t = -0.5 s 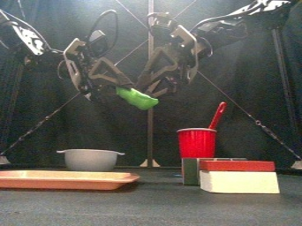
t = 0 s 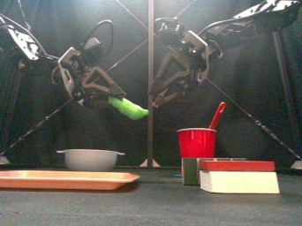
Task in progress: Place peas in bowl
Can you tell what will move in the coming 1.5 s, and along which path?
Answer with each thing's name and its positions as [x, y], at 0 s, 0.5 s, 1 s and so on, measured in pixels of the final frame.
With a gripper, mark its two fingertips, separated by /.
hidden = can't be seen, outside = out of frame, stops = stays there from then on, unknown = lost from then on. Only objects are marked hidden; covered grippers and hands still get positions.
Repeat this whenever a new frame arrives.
green pea pod: [128, 108] [104, 125] [96, 135] hidden
left gripper: [125, 96]/[117, 102] [102, 114]/[94, 119] [96, 126]/[88, 131] [97, 129]/[91, 138]
right gripper: [150, 94]/[155, 106] [164, 101]/[167, 113] [166, 103]/[169, 115] [167, 105]/[170, 117]

